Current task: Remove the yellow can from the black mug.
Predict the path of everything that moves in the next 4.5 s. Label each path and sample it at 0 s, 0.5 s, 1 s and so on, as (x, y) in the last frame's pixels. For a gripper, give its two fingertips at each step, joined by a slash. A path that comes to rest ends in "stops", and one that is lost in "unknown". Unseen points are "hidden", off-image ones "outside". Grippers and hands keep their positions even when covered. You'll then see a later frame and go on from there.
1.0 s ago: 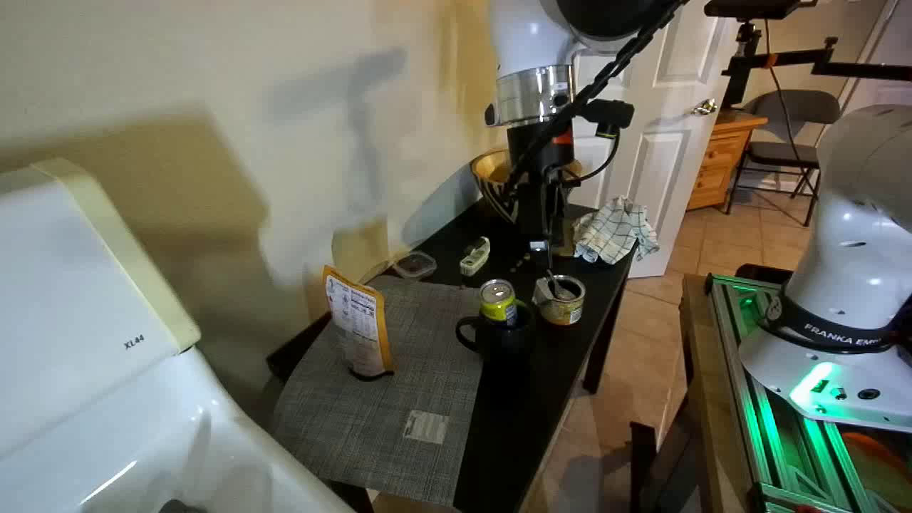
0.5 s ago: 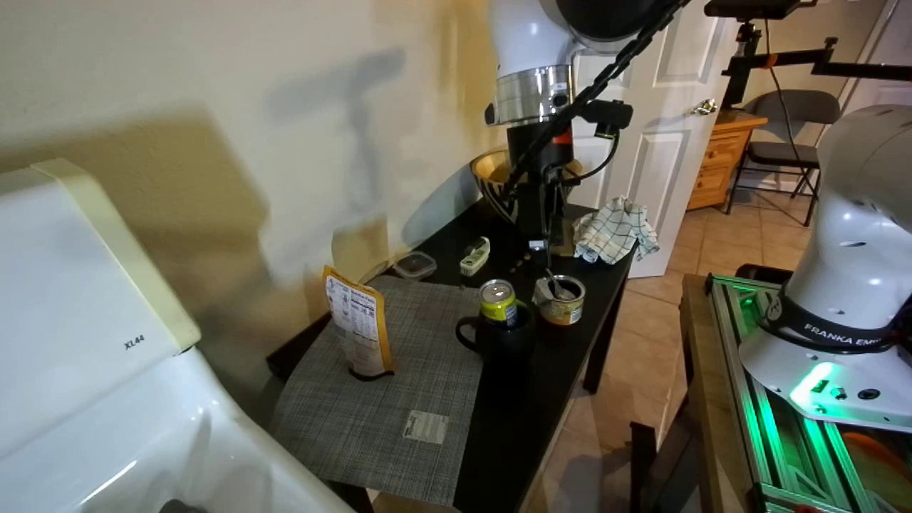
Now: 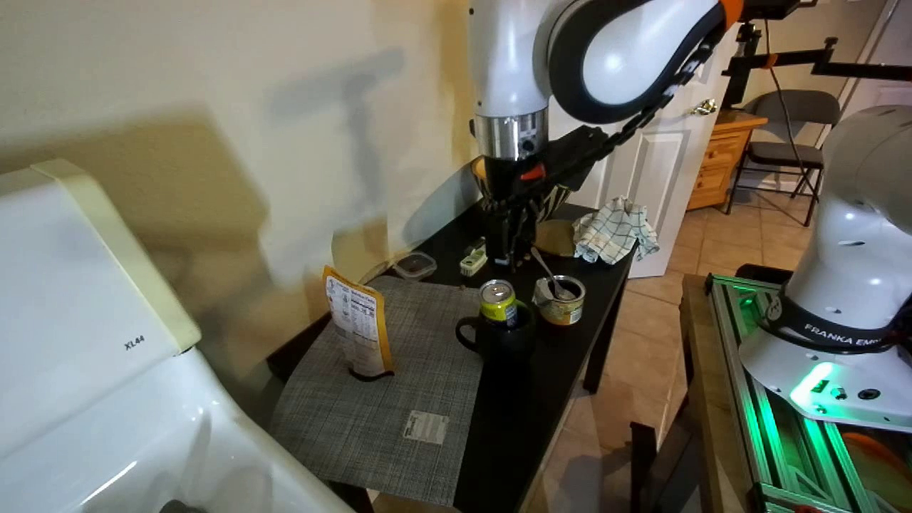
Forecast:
yellow can: (499, 318) (499, 318) (500, 318) (500, 319) (499, 294) (475, 274) (448, 254) (427, 243) (429, 268) (430, 288)
gripper: (528, 239)/(508, 271) (518, 266)/(492, 299) (504, 281)/(480, 311) (499, 289)/(481, 312) (500, 265)/(482, 288) (490, 224)/(467, 242) (460, 183)/(432, 185) (443, 220)/(415, 220) (446, 254)/(419, 257) (442, 261)/(417, 266)

